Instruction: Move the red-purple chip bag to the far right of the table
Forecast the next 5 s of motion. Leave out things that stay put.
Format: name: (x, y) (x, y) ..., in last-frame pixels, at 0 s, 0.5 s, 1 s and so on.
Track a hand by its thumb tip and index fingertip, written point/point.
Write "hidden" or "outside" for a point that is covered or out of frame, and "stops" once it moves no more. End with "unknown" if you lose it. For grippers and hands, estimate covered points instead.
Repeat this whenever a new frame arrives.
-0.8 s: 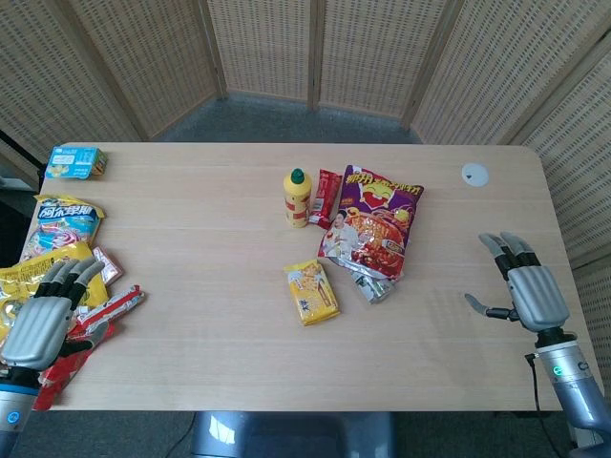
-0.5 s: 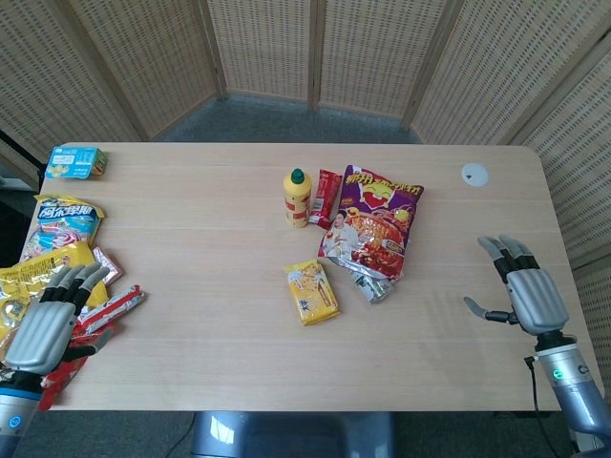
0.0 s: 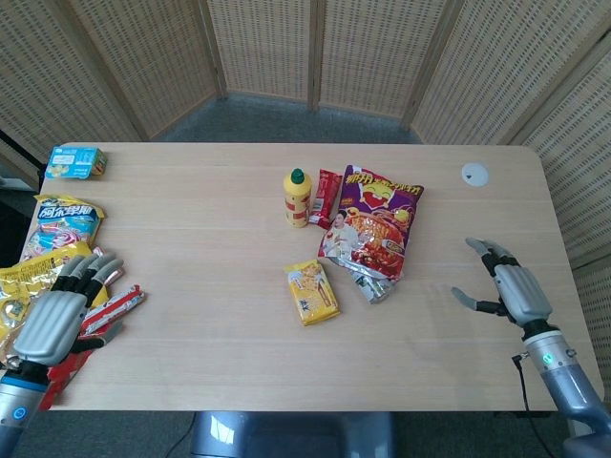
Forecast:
red-purple chip bag: (373, 225) (373, 225) (373, 225) (373, 225) (387, 229) (411, 238) (422, 242) (424, 242) (425, 242) (428, 242) (432, 241)
left robot hand: (120, 323)/(122, 261) (124, 317)/(126, 256) (125, 315)/(126, 255) (125, 314)/(127, 254) (127, 312)/(129, 252) (133, 311)/(137, 251) (125, 316)/(127, 253) (124, 316)/(126, 255) (128, 315)/(129, 253) (122, 317)/(121, 254) (119, 318)/(117, 254)
right robot hand: (453, 289)/(467, 239) (425, 274)/(437, 226) (399, 271)/(404, 220) (372, 268)/(371, 215) (384, 282)/(380, 231) (413, 297)/(413, 250) (409, 281)/(416, 239) (402, 264)/(411, 220) (398, 258)/(411, 216) (401, 266)/(412, 216) (407, 269)/(414, 218)

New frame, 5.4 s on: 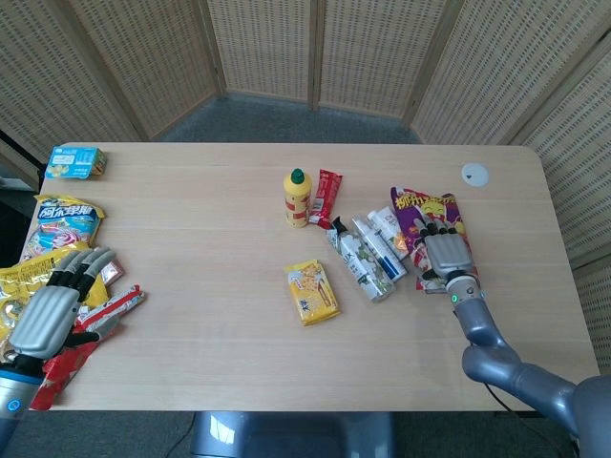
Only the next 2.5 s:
red-purple chip bag: (436, 239) (446, 246) (452, 250) (459, 227) (455, 205) (449, 183)
left robot hand: (117, 319)/(115, 253) (110, 318)/(105, 253) (109, 316)/(102, 250) (109, 315)/(102, 250) (98, 325)/(89, 261) (94, 333)/(83, 269)
right robot hand: (414, 270)/(415, 220) (423, 264)/(423, 235) (434, 252)/(435, 236) (441, 228)/(446, 214) (438, 206)/(444, 193) (434, 185)/(439, 173)

